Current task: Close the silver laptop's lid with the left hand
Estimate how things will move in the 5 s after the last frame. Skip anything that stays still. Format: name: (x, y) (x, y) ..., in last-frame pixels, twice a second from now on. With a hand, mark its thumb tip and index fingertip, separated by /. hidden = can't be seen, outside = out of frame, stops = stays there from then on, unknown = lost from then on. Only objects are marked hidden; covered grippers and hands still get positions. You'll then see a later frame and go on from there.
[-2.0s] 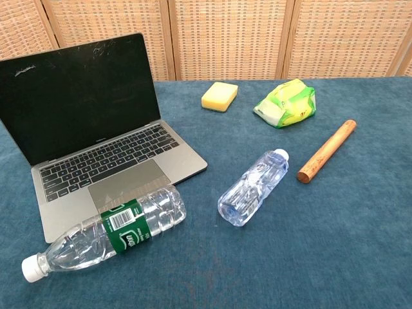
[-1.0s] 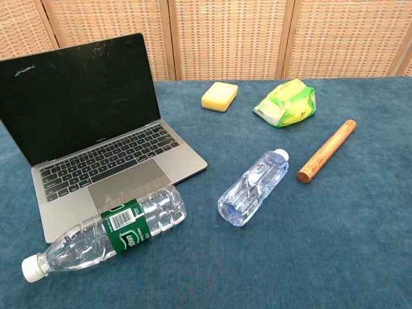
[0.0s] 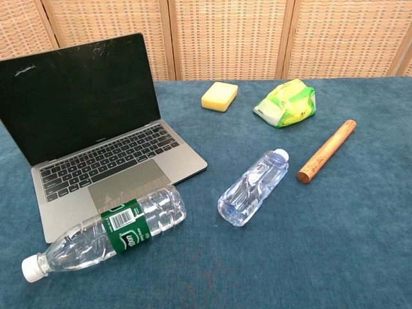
left robot hand: outside outside outside outside outside (0, 29)/(14, 29) (0, 36)/(20, 40) (0, 41)/(27, 52) (0, 42)/(34, 57) (0, 42)/(40, 59) (1, 43)/(49, 61)

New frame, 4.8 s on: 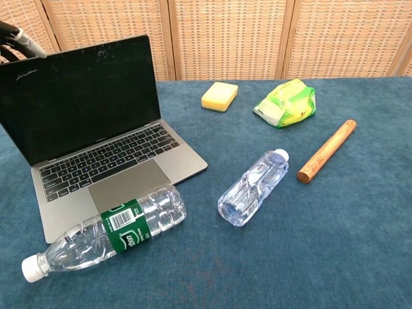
silver laptop: (92, 135) (93, 137) (94, 140) (95, 143) (97, 148) (99, 154) (104, 164) (108, 170) (111, 175) (113, 176) (115, 176)
left robot hand: (0, 41)/(45, 57) (2, 46)/(55, 67) (9, 46)/(66, 68) (20, 49)/(79, 69) (32, 59)/(90, 77) (45, 72)/(103, 87) (61, 91)/(117, 105) (71, 113)/(125, 125) (79, 132)/(130, 144) (81, 147)/(131, 158) (80, 161)/(129, 172)

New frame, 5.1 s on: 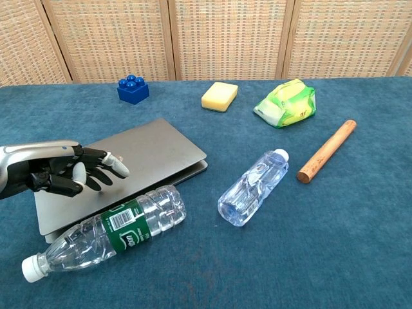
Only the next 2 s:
left robot hand: (80, 164)/(127, 174) (77, 142)/(122, 147) (14, 152)/(37, 71) outside outside

